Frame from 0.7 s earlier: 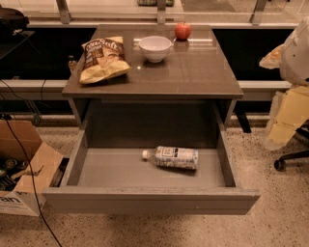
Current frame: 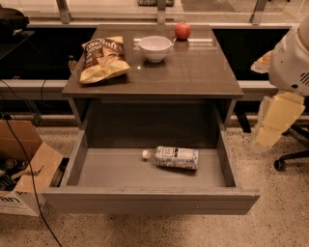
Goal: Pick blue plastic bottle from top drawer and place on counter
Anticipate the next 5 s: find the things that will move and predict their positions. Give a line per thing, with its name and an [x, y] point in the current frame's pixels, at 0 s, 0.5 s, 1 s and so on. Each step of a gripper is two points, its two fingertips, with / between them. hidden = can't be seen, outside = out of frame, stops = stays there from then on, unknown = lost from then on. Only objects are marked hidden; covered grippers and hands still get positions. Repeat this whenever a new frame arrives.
clear plastic bottle with blue label: [173, 158] [173, 158] [173, 158] [173, 158] [173, 158] [173, 158] [173, 158] [173, 158] [172, 158] [173, 158] [177, 151]
robot gripper: [258, 149]/[253, 68] [231, 149]/[230, 79] [220, 150]/[220, 87] [214, 151]/[215, 93] [203, 152]/[210, 99] [191, 158]/[199, 111] [180, 165]/[188, 123] [179, 166]/[187, 134] [179, 168]/[186, 145] [179, 168]/[186, 151] [184, 162]/[191, 145]

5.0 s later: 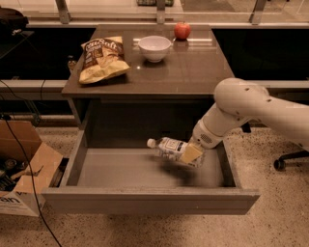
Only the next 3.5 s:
clear plastic bottle with blue label: [177, 151] [191, 139] [200, 116] [208, 89] [207, 74] [200, 70] [193, 73] [191, 73]
robot gripper: [184, 162]/[191, 145] [201, 151]/[207, 132] [212, 129]/[217, 108] [220, 101]/[225, 79] [219, 85]/[223, 64] [211, 81]/[215, 61] [203, 83]/[208, 65] [200, 84]/[205, 66]

